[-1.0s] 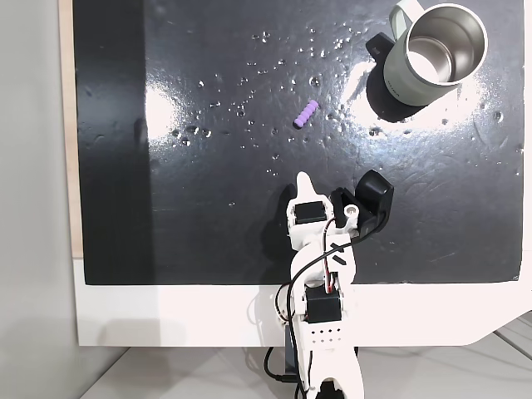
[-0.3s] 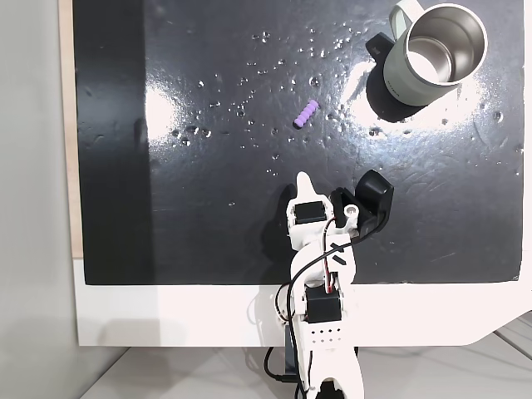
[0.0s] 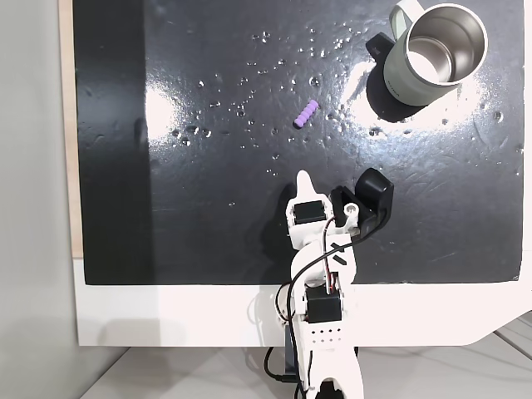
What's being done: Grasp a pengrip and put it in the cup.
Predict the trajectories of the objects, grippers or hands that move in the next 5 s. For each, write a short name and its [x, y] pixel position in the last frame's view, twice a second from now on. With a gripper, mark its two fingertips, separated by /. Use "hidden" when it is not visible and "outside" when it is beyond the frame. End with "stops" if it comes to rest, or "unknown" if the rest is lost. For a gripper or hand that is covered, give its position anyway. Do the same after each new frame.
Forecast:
purple pen grip: [306, 113] [306, 113] [306, 113] hidden hidden hidden hidden hidden [391, 100] [409, 76] [428, 51]
gripper: [312, 172]/[312, 172] [324, 146]/[324, 146] [314, 121]/[314, 120] [304, 122]/[298, 106] [321, 121]/[316, 101] [319, 125]/[313, 109] [318, 127]/[317, 126] [321, 121]/[321, 120] [370, 117]/[370, 116] [427, 81]/[427, 80] [440, 50]/[440, 49]

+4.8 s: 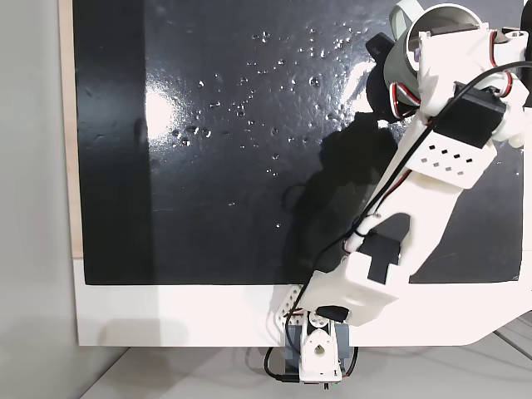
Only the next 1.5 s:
gripper: [440, 54]/[440, 53] [448, 48]/[448, 47] [472, 51]/[472, 50] [472, 50]/[473, 8]

